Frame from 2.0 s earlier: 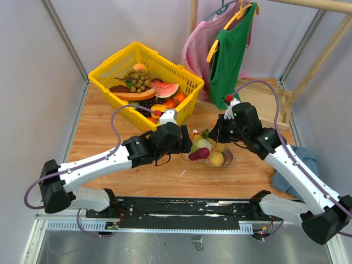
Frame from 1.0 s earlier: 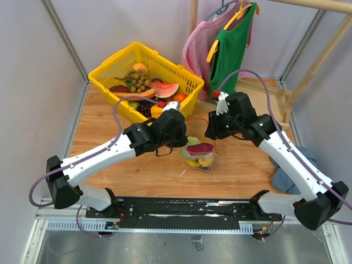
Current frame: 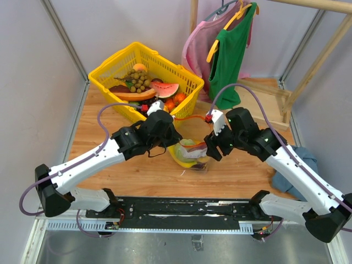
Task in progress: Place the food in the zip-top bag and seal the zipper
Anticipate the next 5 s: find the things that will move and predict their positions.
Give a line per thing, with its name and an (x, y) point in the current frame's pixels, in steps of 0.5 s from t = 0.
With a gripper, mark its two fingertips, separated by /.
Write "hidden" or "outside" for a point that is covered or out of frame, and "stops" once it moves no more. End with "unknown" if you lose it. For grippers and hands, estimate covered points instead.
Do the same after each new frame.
clear zip-top bag with orange zipper: (193, 146) (195, 145) (201, 149) (203, 151) (202, 151) (199, 151) (195, 151) (189, 152) (186, 152) stops
pale green cabbage: (185, 150) (191, 151) (202, 153) (204, 154) (204, 154) (200, 156) (193, 157) (187, 158) (182, 158) stops
yellow banana: (180, 160) (183, 158) (190, 160) (193, 162) (193, 162) (188, 163) (181, 164) (174, 164) (168, 164) stops
purple sweet potato: (196, 148) (199, 145) (207, 149) (210, 153) (210, 154) (209, 155) (206, 154) (202, 152) (200, 151) (199, 153) (201, 155)
green and orange mango: (189, 155) (190, 152) (195, 150) (196, 150) (195, 151) (193, 152) (186, 154) (176, 155) (169, 155) (167, 155) (166, 155)
orange-yellow toy fruit: (195, 157) (201, 151) (209, 145) (210, 144) (209, 144) (206, 145) (199, 146) (191, 145) (186, 145) (185, 147) (184, 148)
yellow lemon: (203, 157) (210, 152) (220, 154) (221, 156) (219, 156) (216, 154) (210, 152) (202, 150) (197, 149) stops
dark purple fruit: (199, 164) (207, 159) (214, 156) (214, 156) (213, 155) (210, 155) (203, 154) (194, 153) (188, 152) stops
robot's left gripper: (181, 136)/(181, 136) (179, 135)/(182, 135) (163, 128)/(177, 133) (168, 141)/(178, 157) (175, 139)/(181, 153) (179, 147)/(180, 147) (177, 139)/(178, 140) (177, 139)/(177, 140) (177, 142)/(177, 142) stops
robot's right gripper: (207, 154)/(215, 143) (207, 140)/(207, 140) (221, 145)/(221, 144) (223, 147)/(223, 147) (222, 149)/(222, 148) (223, 148)/(223, 148) (216, 150)/(219, 138) (193, 141)/(193, 129) (175, 136)/(174, 128) (173, 139)/(172, 133) (172, 138)/(172, 137)

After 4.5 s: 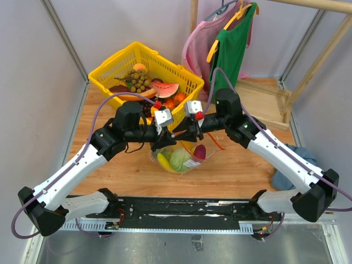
clear zip-top bag with orange zipper: (186, 152) (187, 154) (188, 155) (187, 155) (188, 155) (185, 156) (186, 153) (185, 151) (185, 150) (190, 155) (196, 170)
pale green cabbage: (180, 160) (182, 161) (184, 162) (185, 161) (186, 159) (185, 159) (185, 157) (187, 155) (188, 154) (191, 160) (196, 173)
yellow banana: (165, 163) (167, 164) (168, 165) (169, 164) (170, 162) (170, 165) (169, 162) (172, 162) (175, 163) (179, 168) (181, 176)
purple sweet potato: (199, 153) (201, 155) (203, 157) (204, 155) (205, 155) (204, 150) (205, 149) (204, 146) (203, 142) (205, 147) (211, 167)
green and orange mango: (167, 155) (166, 156) (164, 157) (165, 156) (166, 155) (163, 158) (163, 155) (167, 154) (170, 155) (174, 159) (177, 166)
orange-yellow toy fruit: (185, 147) (184, 148) (183, 149) (183, 149) (183, 148) (180, 148) (180, 146) (181, 146) (182, 147) (187, 152) (193, 162)
yellow lemon: (196, 151) (197, 151) (197, 152) (199, 151) (201, 151) (197, 148) (197, 146) (197, 146) (198, 146) (201, 150) (208, 163)
dark purple fruit: (187, 153) (187, 153) (188, 154) (188, 154) (189, 154) (188, 153) (188, 152) (188, 151) (189, 152) (192, 154) (197, 158)
robot's left gripper: (177, 142)/(177, 142) (175, 142)/(175, 143) (173, 140)/(173, 140) (177, 138)/(180, 146) (184, 141)/(184, 141) (181, 140)/(181, 140) (175, 137)/(175, 137) (168, 137)/(168, 137) (164, 140)/(164, 140) (159, 141)/(159, 141) (139, 140)/(154, 139)
robot's right gripper: (173, 139)/(172, 133) (173, 137)/(173, 137) (190, 140)/(190, 139) (185, 137)/(185, 136) (183, 137)/(183, 137) (189, 138)/(189, 137) (200, 138)/(200, 138) (214, 139)/(214, 139) (223, 135)/(224, 135) (213, 122)/(214, 121) (220, 115)/(239, 109)

